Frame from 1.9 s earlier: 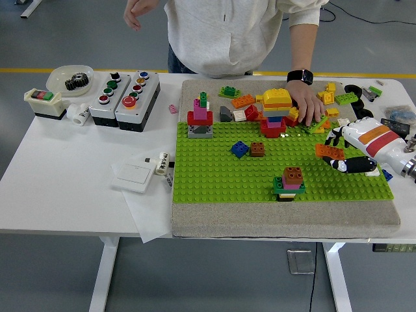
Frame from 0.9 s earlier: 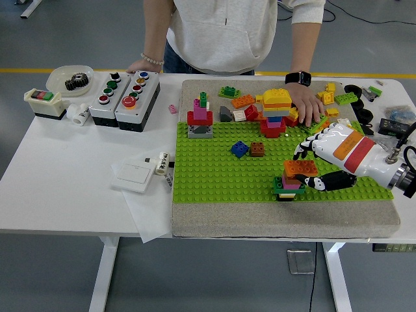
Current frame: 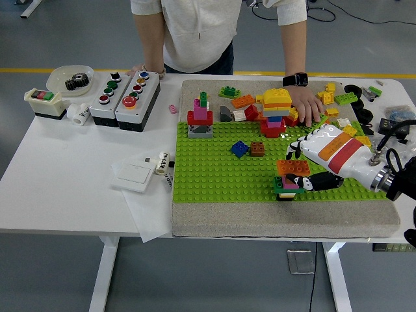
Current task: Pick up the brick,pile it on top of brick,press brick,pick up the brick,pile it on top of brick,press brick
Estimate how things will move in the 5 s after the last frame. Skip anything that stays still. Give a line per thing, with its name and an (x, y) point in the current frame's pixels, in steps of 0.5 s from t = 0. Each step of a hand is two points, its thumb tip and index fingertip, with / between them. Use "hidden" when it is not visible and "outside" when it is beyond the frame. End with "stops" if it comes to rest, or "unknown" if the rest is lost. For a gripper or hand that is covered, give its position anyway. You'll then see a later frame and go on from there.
white and black robot hand: (287, 175)/(288, 159) (285, 177)/(287, 161) (287, 177)/(288, 160) (288, 177)/(289, 160) (289, 176)/(290, 161) (290, 178)/(290, 162) (291, 178)/(291, 161) (290, 175)/(289, 149) (294, 183)/(293, 155) (296, 191)/(295, 163) (296, 191)/(296, 165)

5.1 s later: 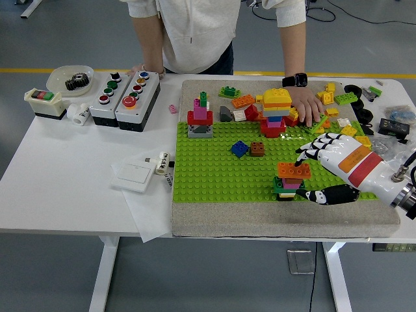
white and black robot hand: (296, 191)/(296, 165) (297, 192)/(297, 166) (298, 194)/(298, 168) (298, 194)/(298, 169) (300, 194)/(299, 170) (298, 196)/(297, 170) (297, 197)/(296, 171) (298, 198)/(295, 172) (298, 198)/(295, 172) (299, 193)/(298, 168) (309, 174)/(310, 148)
human hand with bead bracelet on the left: (161, 77)/(127, 73) (161, 77)/(127, 73) (161, 77)/(127, 73) (161, 77)/(127, 73) (161, 77)/(127, 73) (161, 77)/(127, 73) (161, 77)/(127, 73) (161, 77)/(127, 73) (161, 77)/(127, 73) (98, 40)/(102, 51) outside
human hand with black watch on the right: (287, 105)/(301, 122) (287, 105)/(301, 122) (287, 105)/(301, 122) (287, 105)/(301, 122) (287, 105)/(301, 122) (287, 105)/(301, 122) (287, 105)/(301, 122) (287, 105)/(301, 122) (287, 105)/(300, 123) (288, 82)/(295, 91) (161, 48)/(167, 49)

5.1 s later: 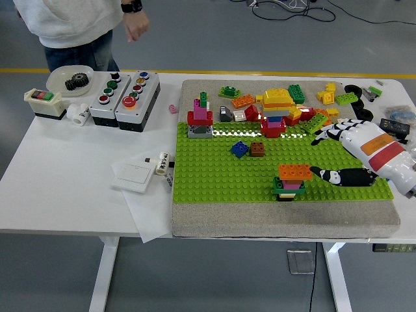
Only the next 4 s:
white and black robot hand: (311, 169)/(313, 144) (353, 109)/(352, 95) (414, 112)/(392, 99) (414, 131)/(391, 101) (411, 136)/(388, 107) (407, 148)/(384, 118) (401, 152)/(375, 124) (396, 154)/(369, 125) (393, 154)/(364, 126)

